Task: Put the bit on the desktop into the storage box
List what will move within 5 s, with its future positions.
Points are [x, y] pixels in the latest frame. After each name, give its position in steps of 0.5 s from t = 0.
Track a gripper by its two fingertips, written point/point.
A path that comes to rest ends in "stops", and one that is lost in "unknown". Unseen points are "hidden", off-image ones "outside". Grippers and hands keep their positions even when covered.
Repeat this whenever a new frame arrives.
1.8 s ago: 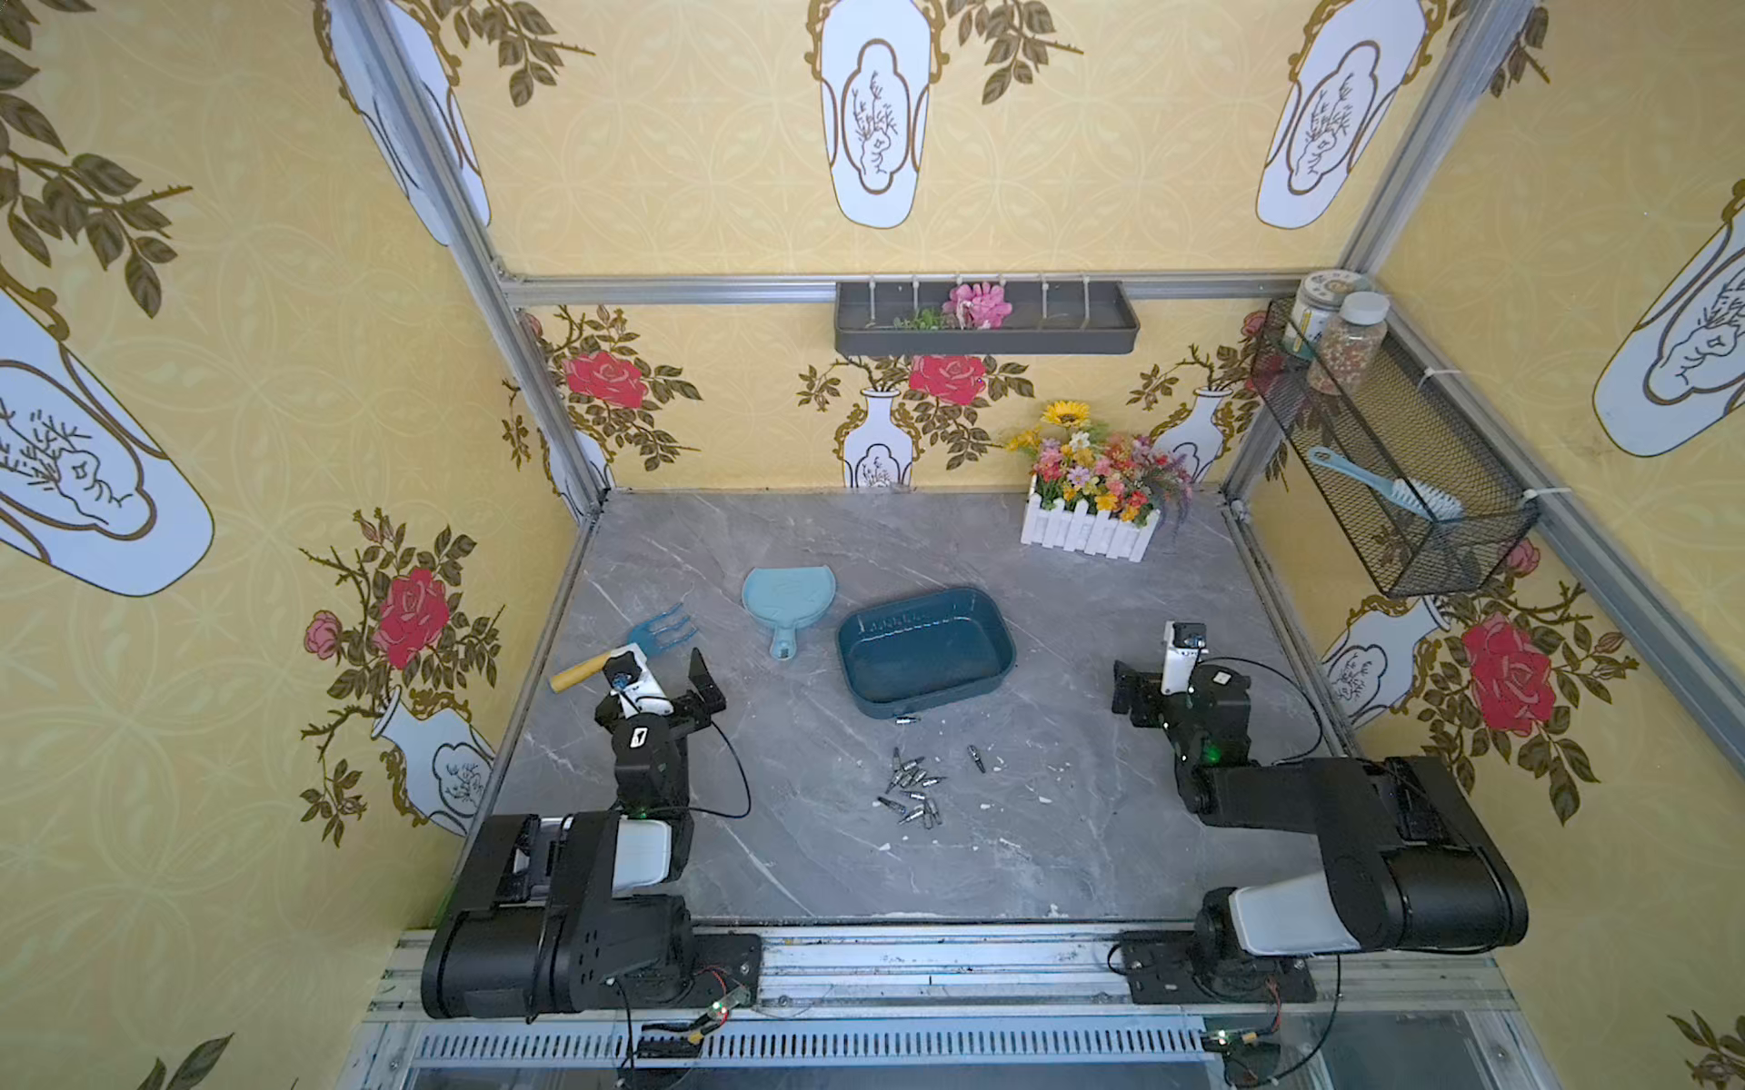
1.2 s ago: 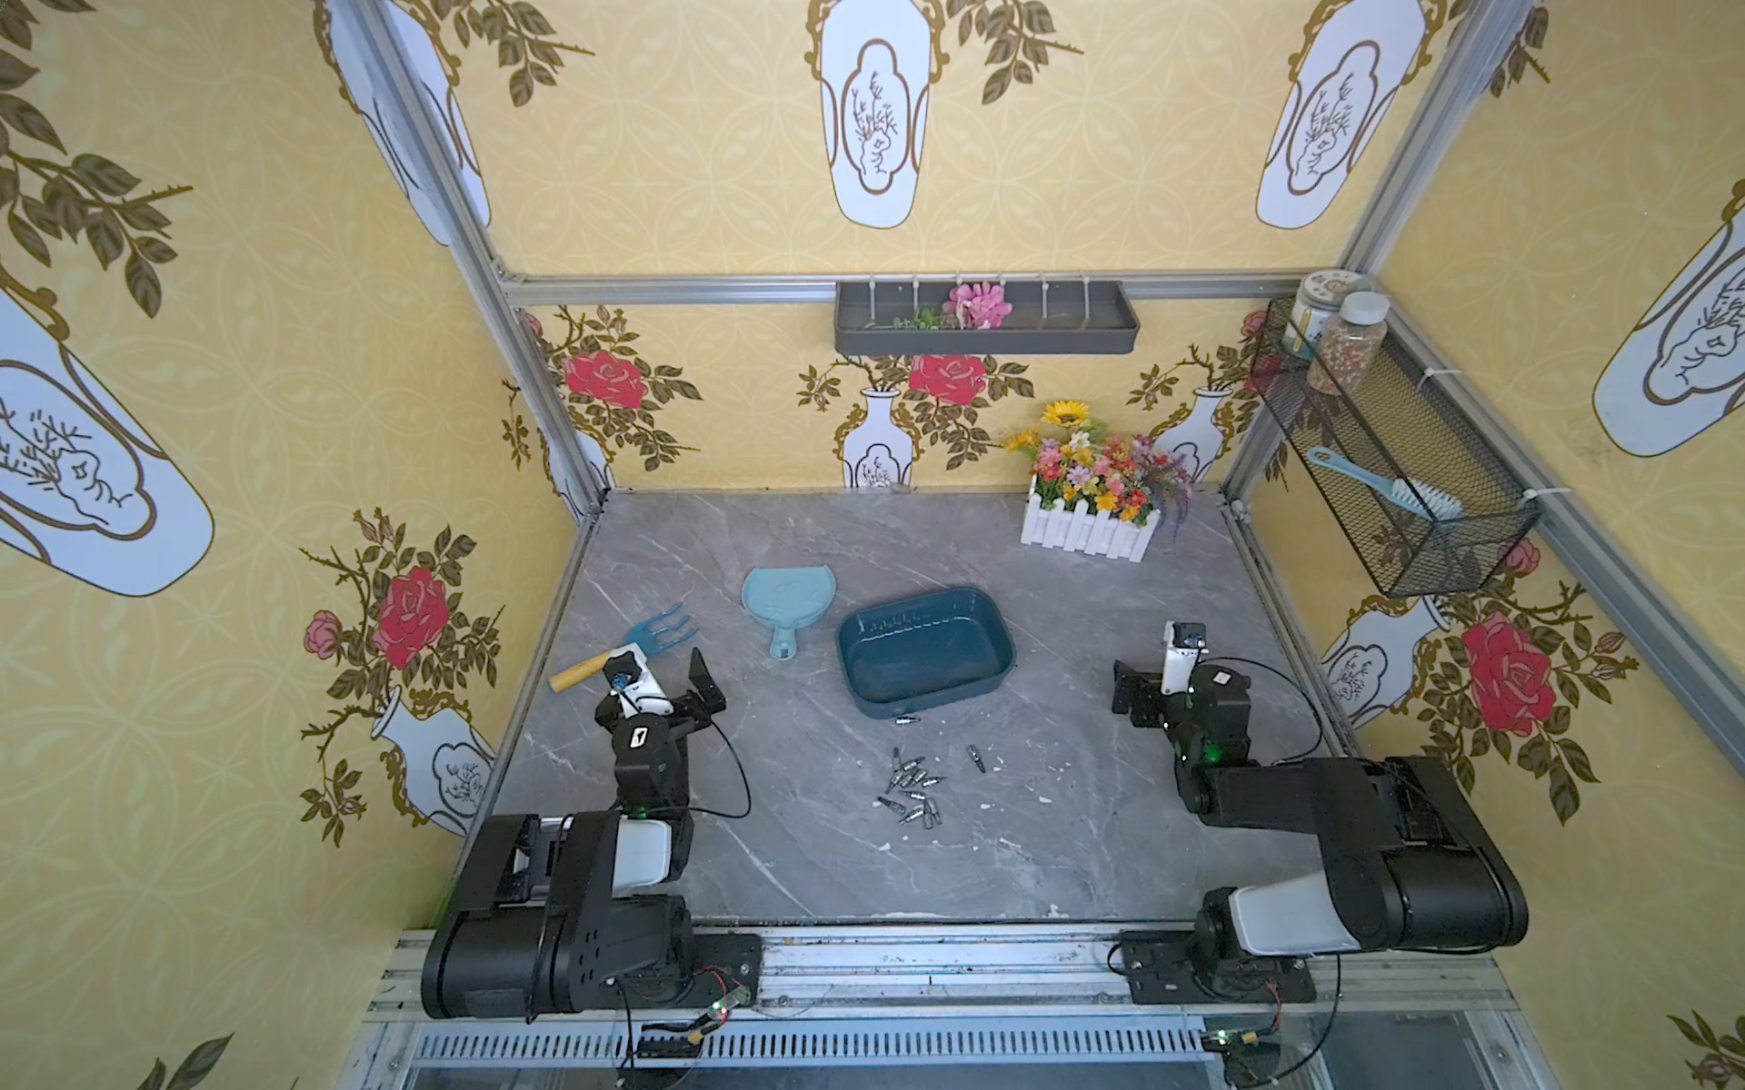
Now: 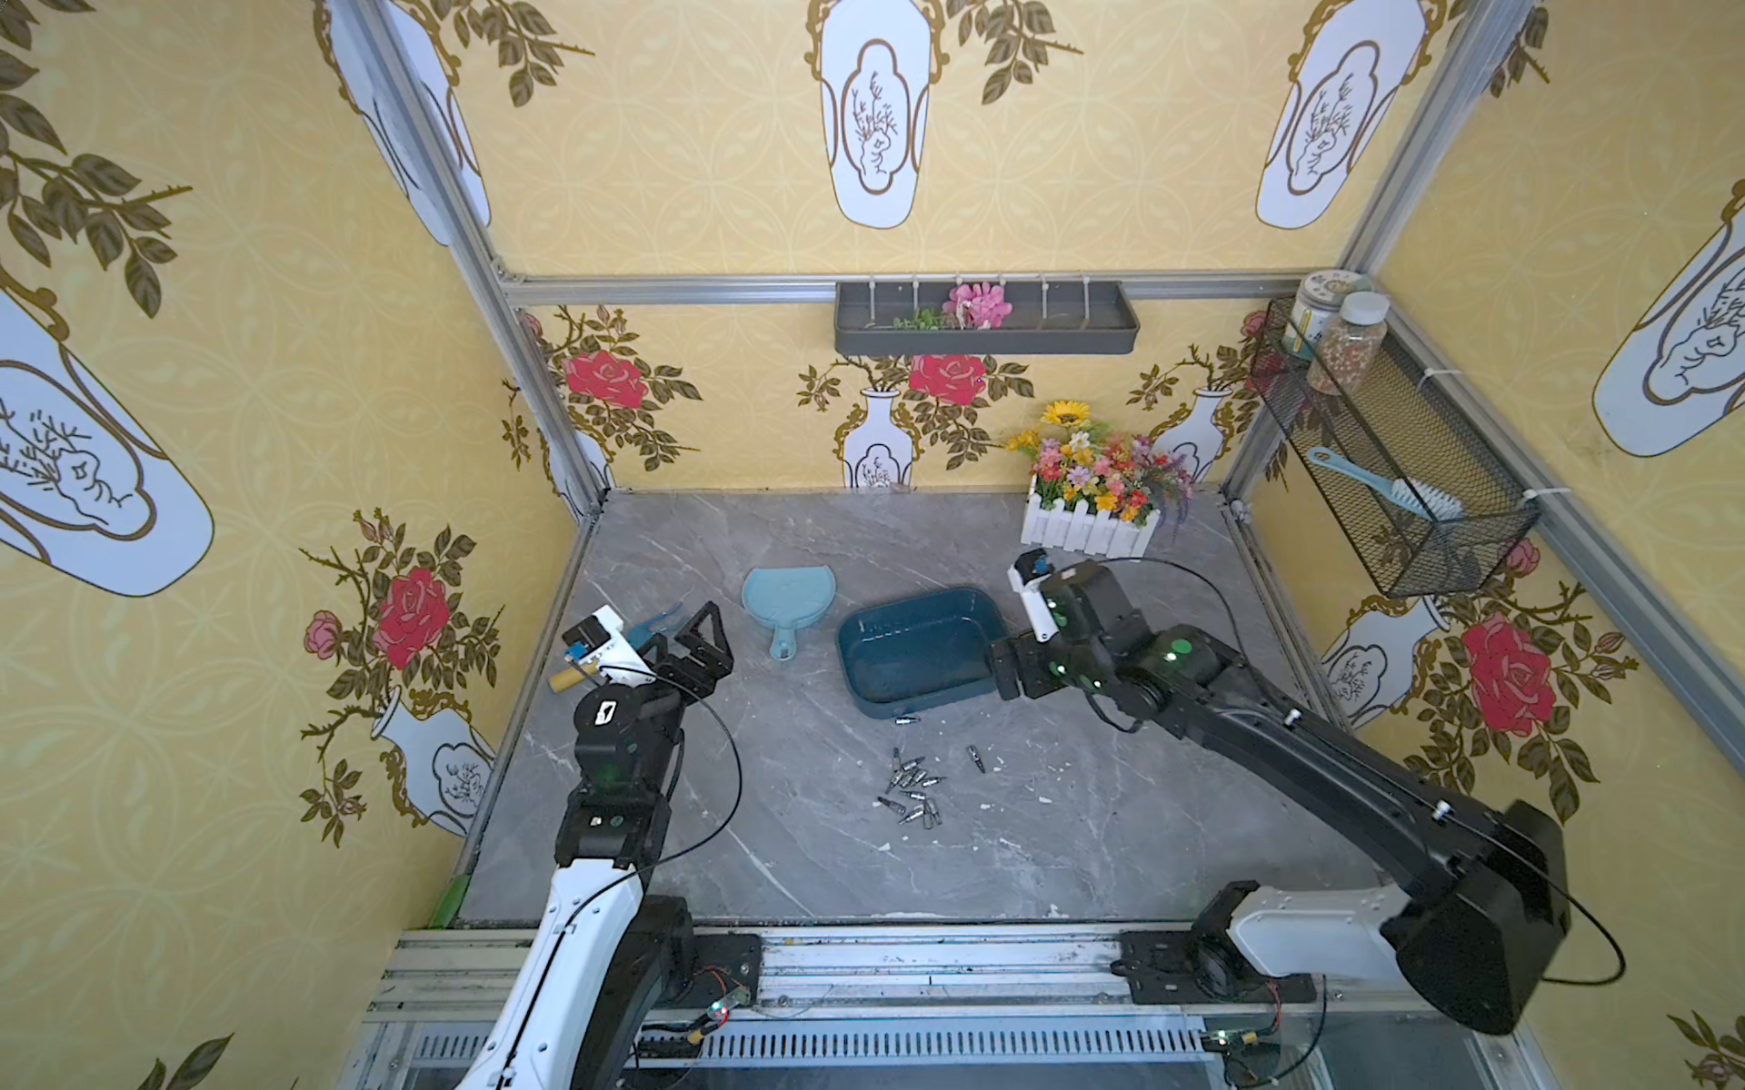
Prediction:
robot's left gripper: [663, 635]/[714, 606] [706, 663]/[754, 633] [714, 677]/[761, 646] [712, 680]/[760, 649] [712, 680]/[760, 649] [709, 679]/[758, 649] [710, 679]/[759, 648] [710, 678]/[759, 647] [718, 682]/[766, 652] stops
robot's right gripper: [987, 657]/[1053, 633] [931, 734]/[989, 696] [953, 761]/[1004, 731] [964, 767]/[1001, 746] [966, 764]/[987, 753] [972, 759]/[981, 755] [973, 734]/[982, 729] [982, 662]/[991, 659] [969, 627]/[977, 623] stops

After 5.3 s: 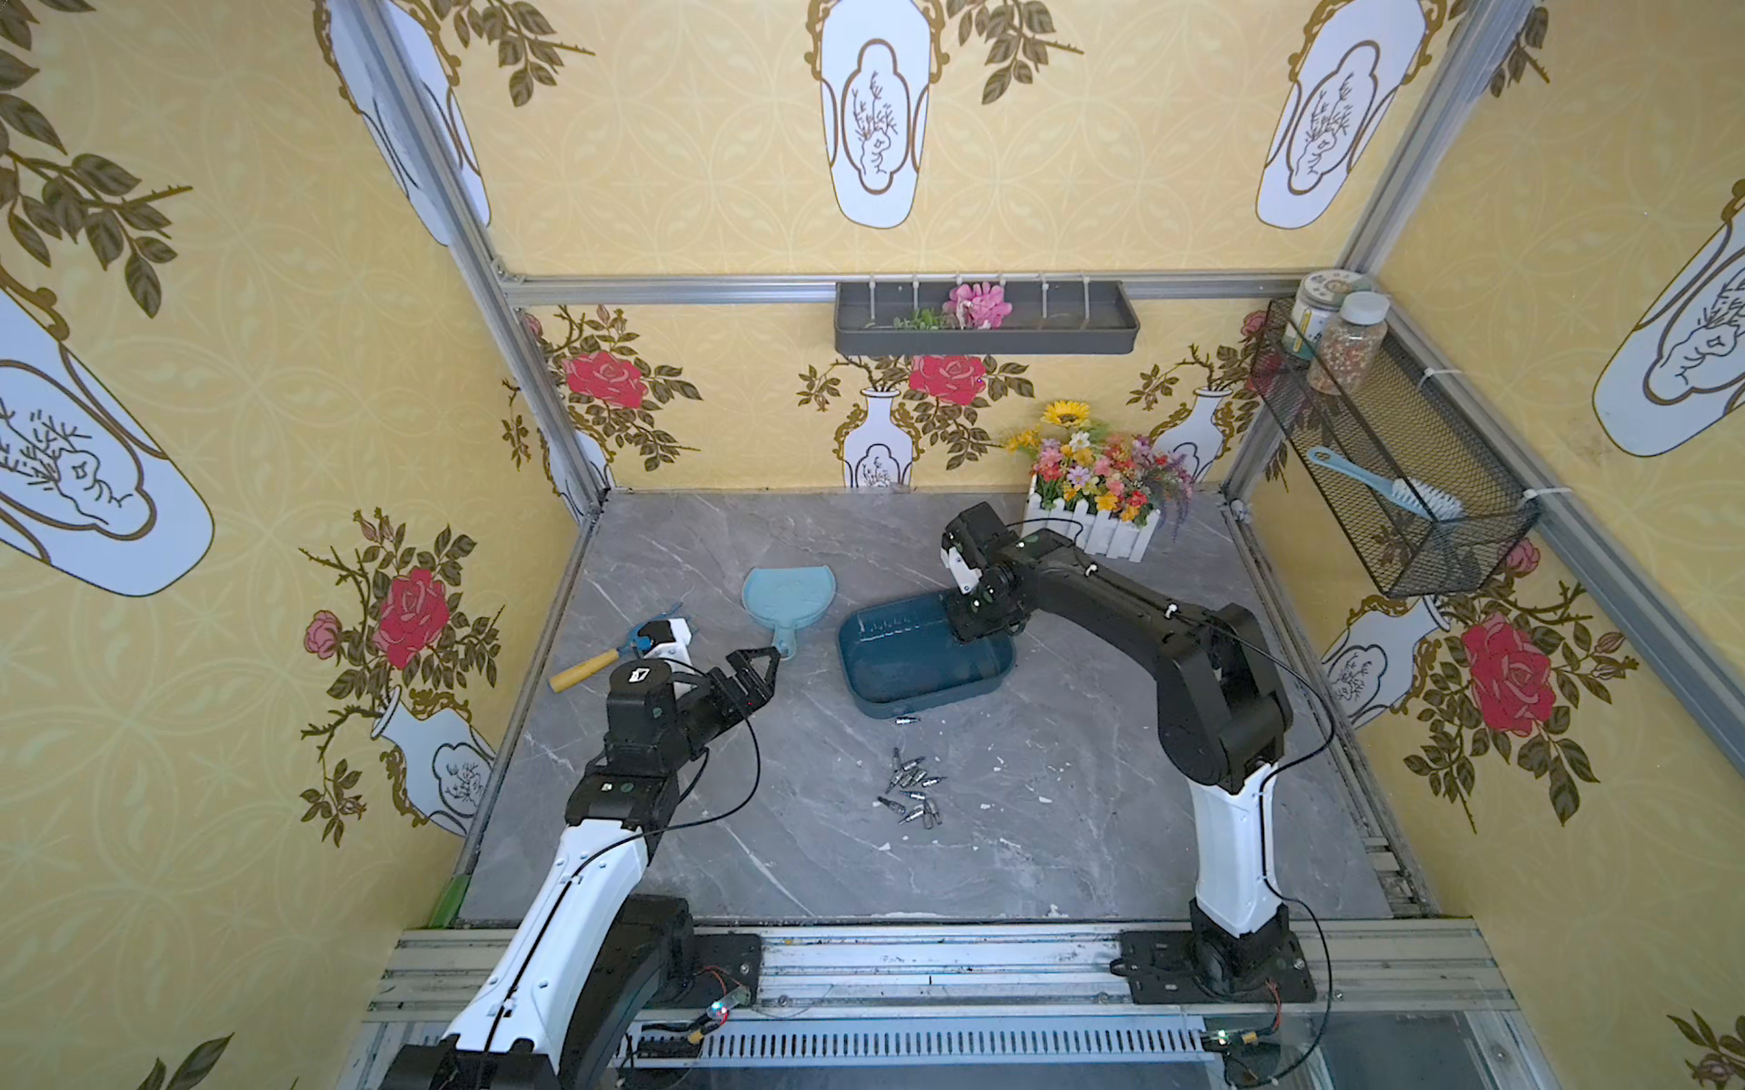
robot's right gripper: [953, 630]/[983, 619] [937, 633]/[996, 606] [928, 705]/[986, 665] [917, 789]/[972, 740] [921, 829]/[969, 785] [925, 826]/[954, 802] [929, 816]/[945, 804] [928, 814]/[946, 800] [921, 809]/[941, 795] [923, 819]/[938, 807] [928, 819]/[939, 810]

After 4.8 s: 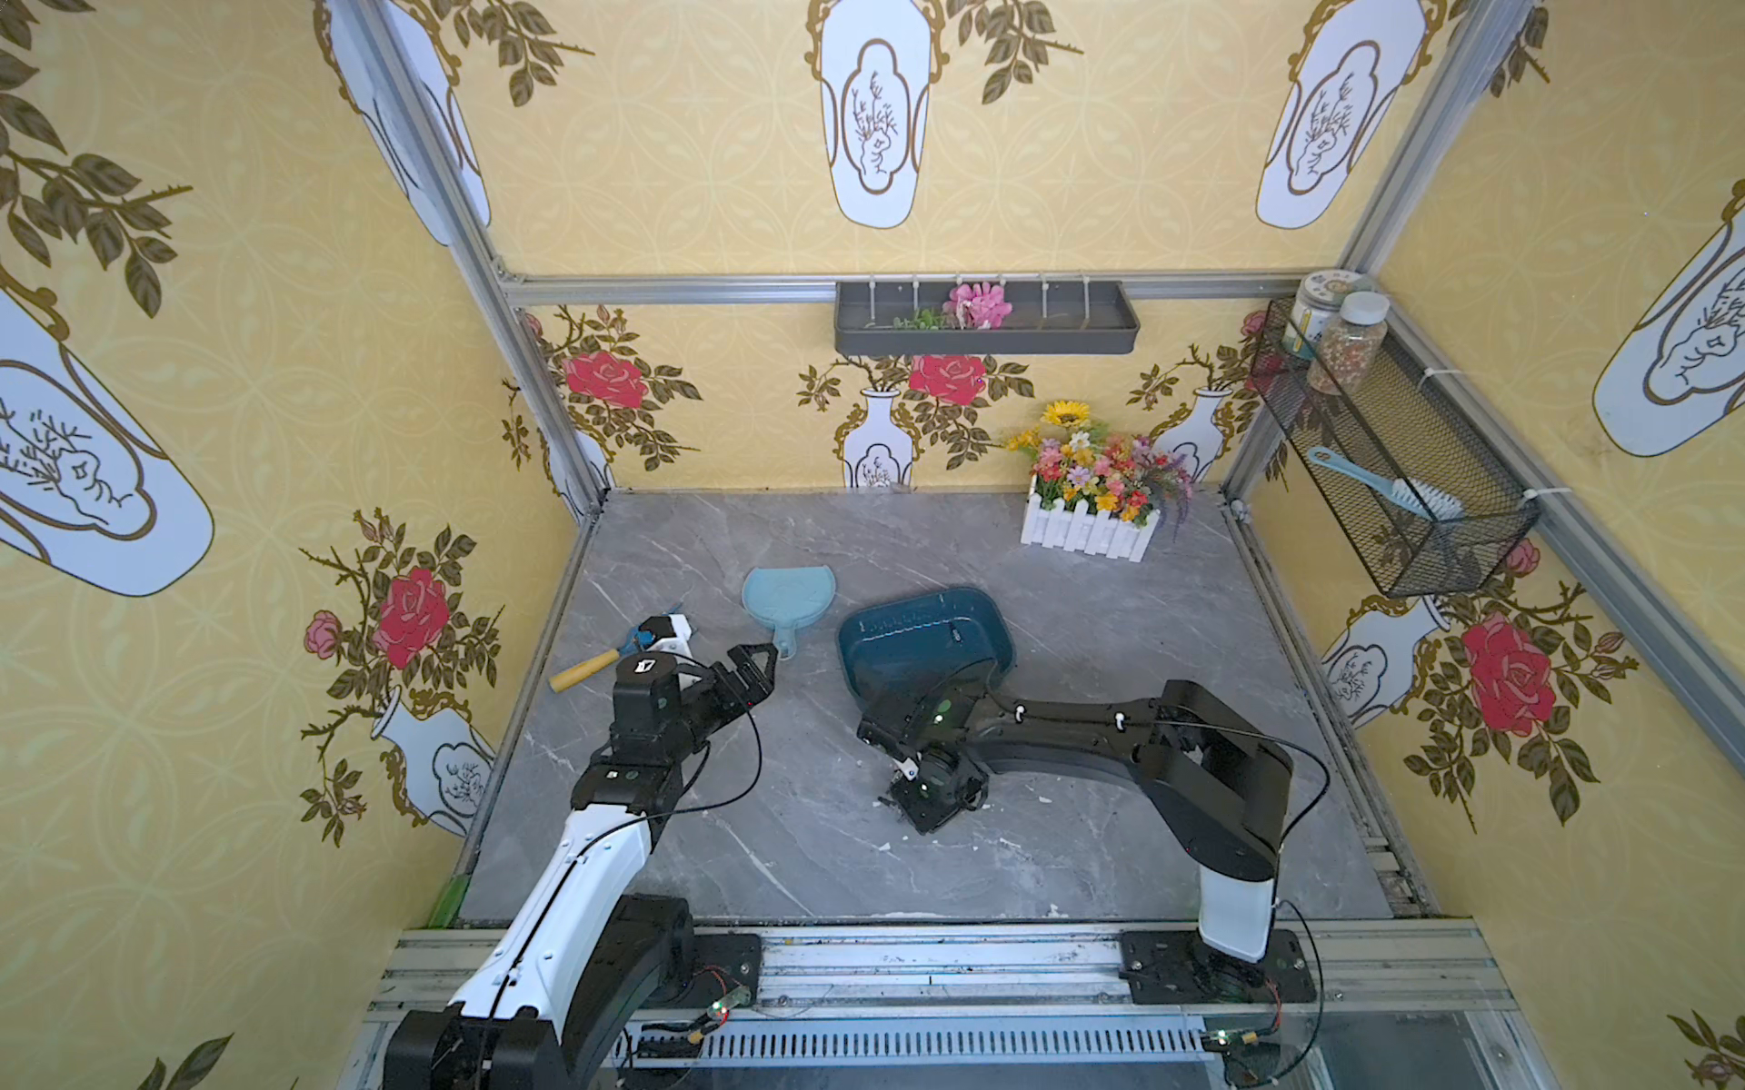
robot's left gripper: [728, 679]/[775, 649] [727, 679]/[774, 648] [727, 675]/[774, 645] [727, 673]/[774, 643] [727, 672]/[774, 642] [730, 682]/[777, 651] [742, 690]/[787, 660] [753, 692]/[797, 662] [758, 684]/[802, 658] [780, 691]/[826, 668] [841, 724]/[891, 706]
robot's right gripper: [925, 820]/[939, 809] [929, 817]/[937, 811] [927, 814]/[934, 808] [920, 782]/[928, 776] [935, 722]/[943, 717] [941, 664]/[949, 660] [957, 650]/[965, 647] [956, 653]/[974, 646] [952, 638]/[980, 627] [1000, 637]/[1045, 623] [1039, 649]/[1103, 640]

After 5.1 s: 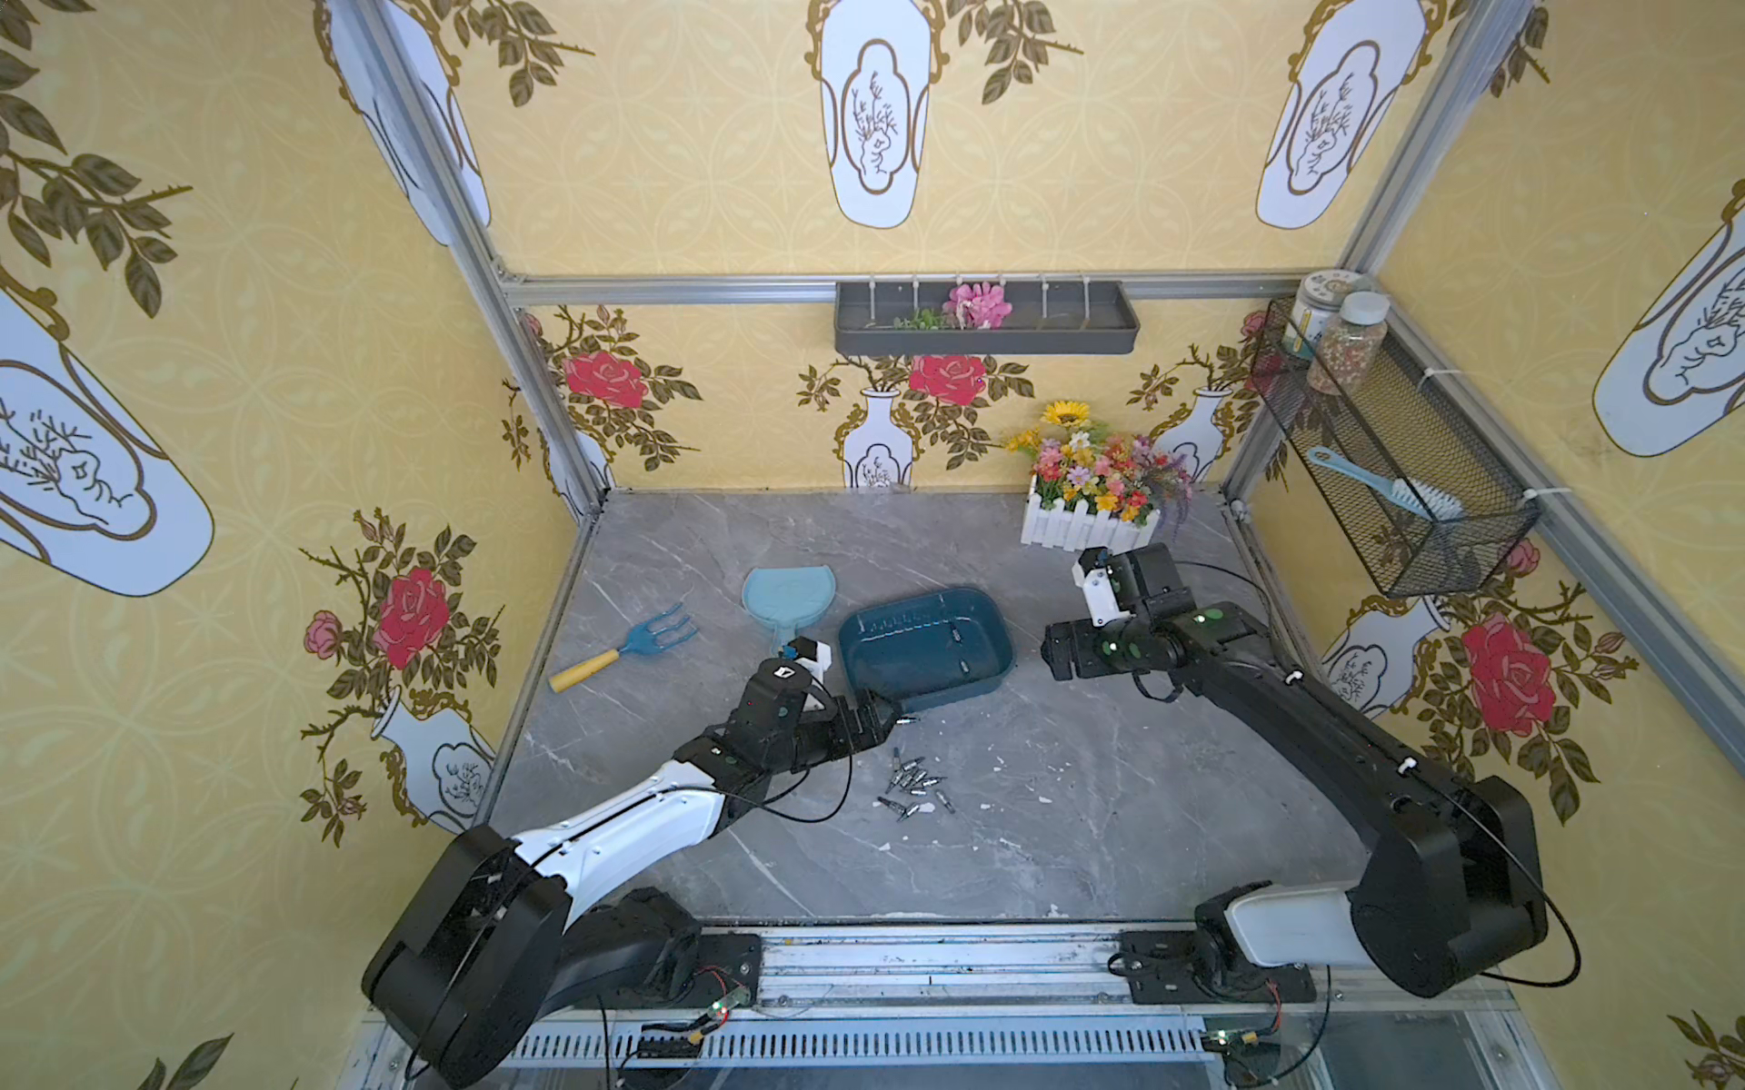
robot's left gripper: [851, 728]/[901, 710] [886, 712]/[934, 695] [901, 672]/[954, 663] [882, 679]/[938, 685] [889, 702]/[926, 714] [898, 716]/[928, 730] [899, 709]/[929, 724] [904, 715]/[925, 726] stops
robot's right gripper: [1043, 652]/[1107, 643] [1052, 665]/[1116, 656] [1060, 666]/[1126, 657] [1061, 668]/[1127, 658] [1078, 658]/[1143, 655] stops

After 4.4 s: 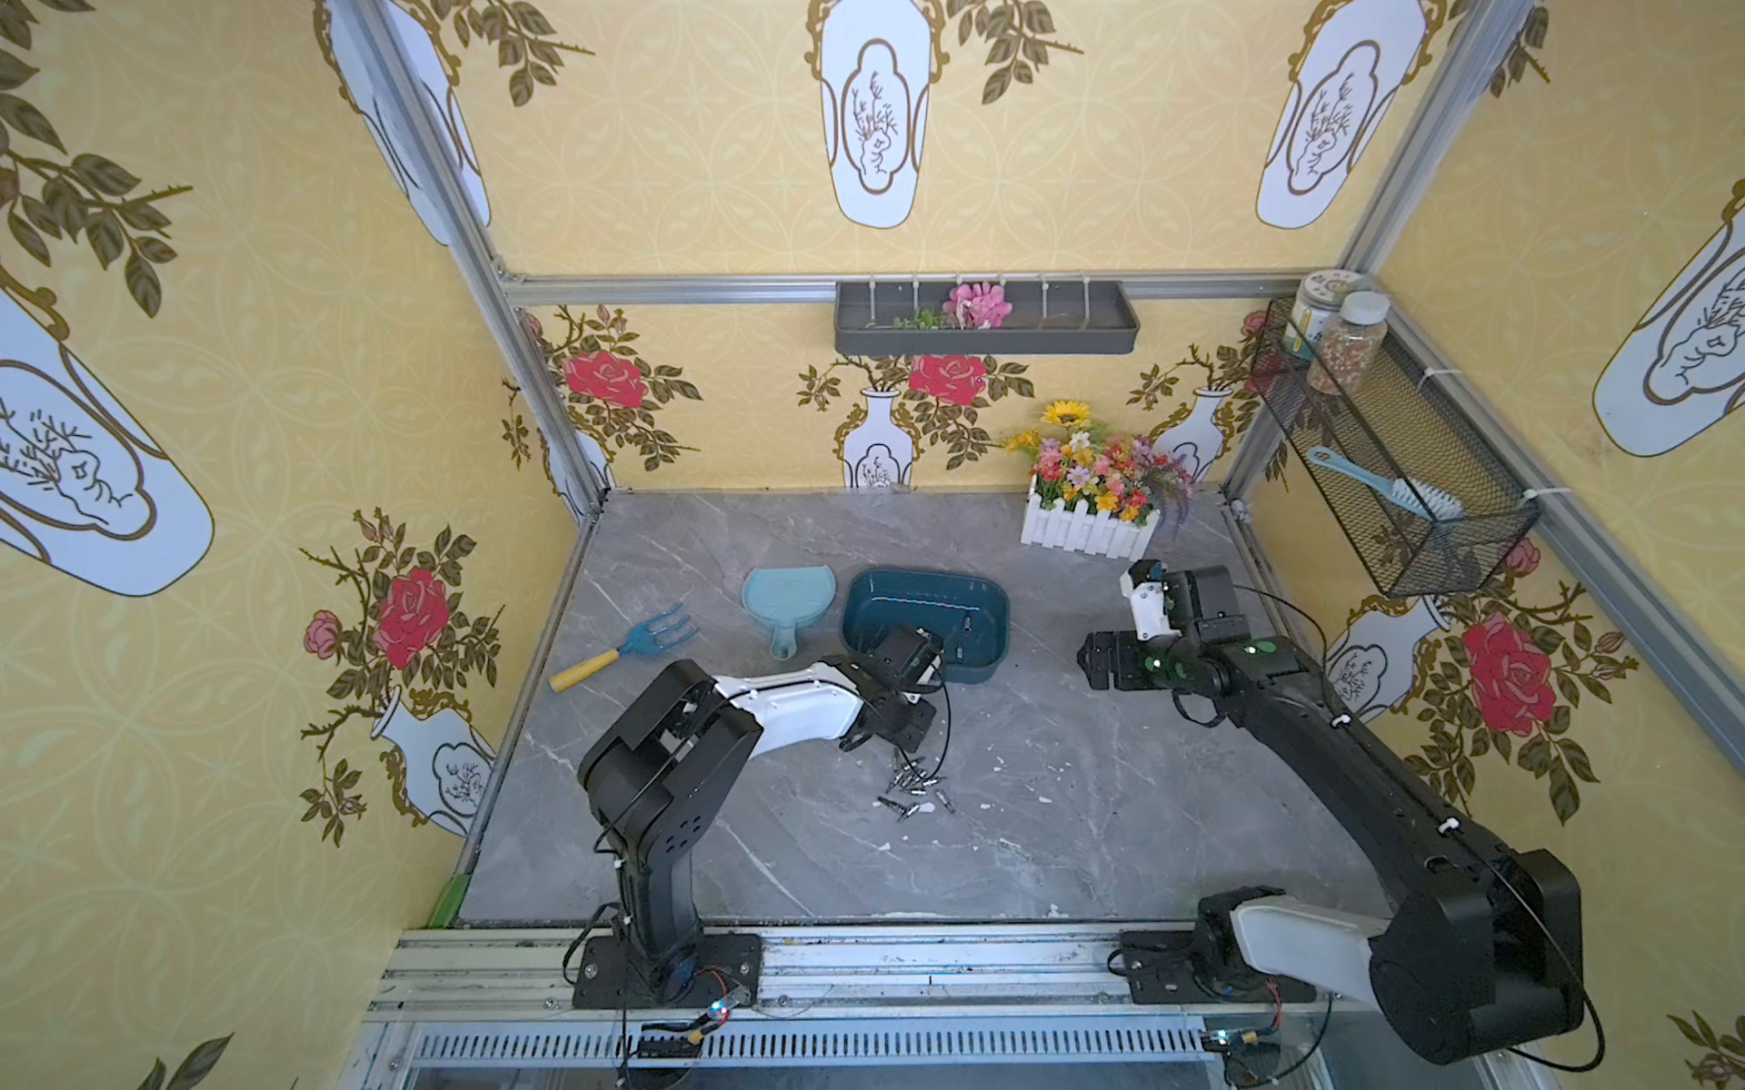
robot's left gripper: [904, 723]/[918, 730] [904, 726]/[911, 731] [911, 730]/[919, 735] [942, 652]/[950, 656] [937, 604]/[944, 608] [921, 601]/[929, 605] [918, 597]/[932, 603] [895, 592]/[932, 606] [875, 662]/[914, 675] [909, 738]/[943, 756] [936, 794]/[971, 799]

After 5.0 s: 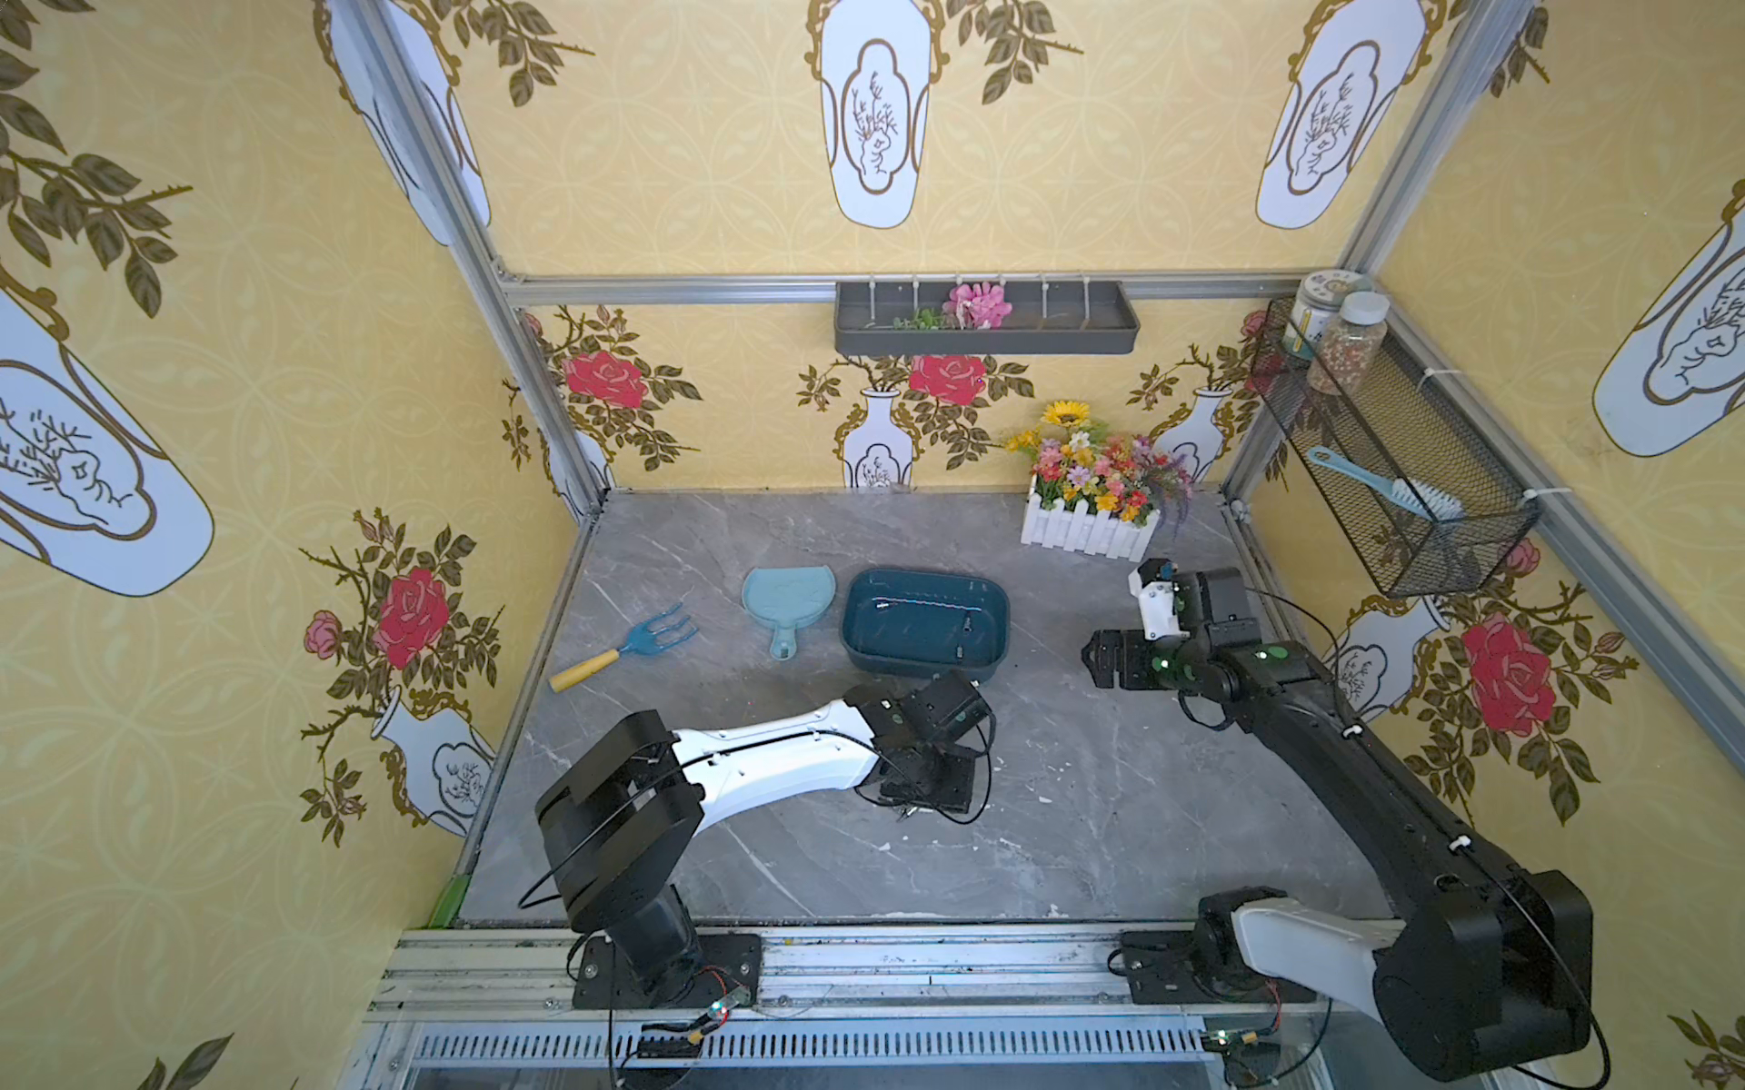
robot's left gripper: [936, 794]/[971, 799] [944, 806]/[975, 806] [934, 804]/[965, 806] [932, 806]/[959, 808] [933, 807]/[954, 810] [947, 793]/[963, 796] [958, 785]/[967, 786] [957, 783]/[976, 787] [934, 795]/[965, 815] [924, 809]/[947, 840] [924, 812]/[941, 846]

